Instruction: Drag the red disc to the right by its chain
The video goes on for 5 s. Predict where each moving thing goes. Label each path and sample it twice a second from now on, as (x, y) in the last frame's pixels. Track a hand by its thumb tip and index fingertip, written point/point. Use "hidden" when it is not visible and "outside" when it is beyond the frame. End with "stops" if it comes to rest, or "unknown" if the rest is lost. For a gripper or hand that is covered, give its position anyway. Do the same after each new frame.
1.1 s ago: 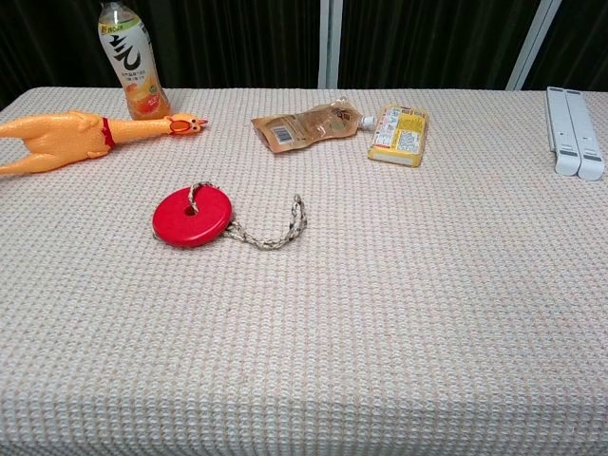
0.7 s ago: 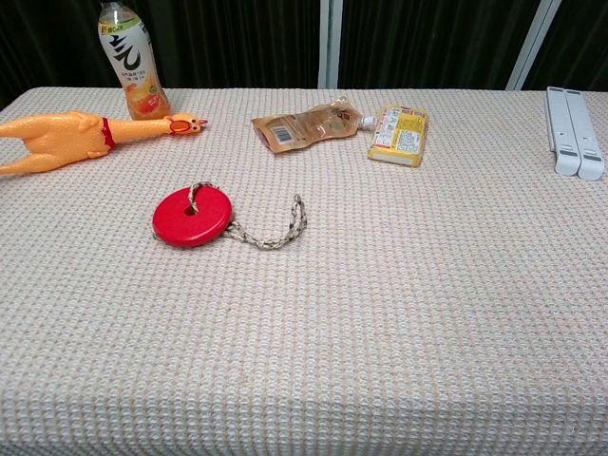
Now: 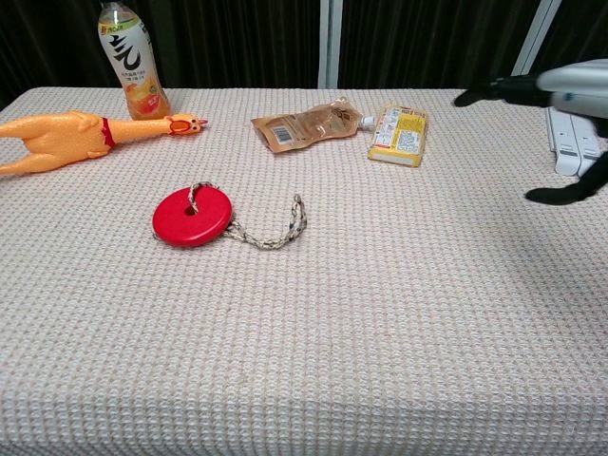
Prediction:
red disc with braided cord: (193, 217) (193, 217) (193, 217) (193, 217) (193, 217) (193, 216) (199, 218) (275, 226) (387, 231) (502, 230) (533, 230)
silver and black robot hand: (526, 196)/(455, 104) (355, 208)/(288, 144) (316, 225)/(255, 176) (311, 231)/(258, 194) (305, 226)/(272, 211) (305, 207)/(300, 216) (335, 177)/(334, 188) outside outside outside outside

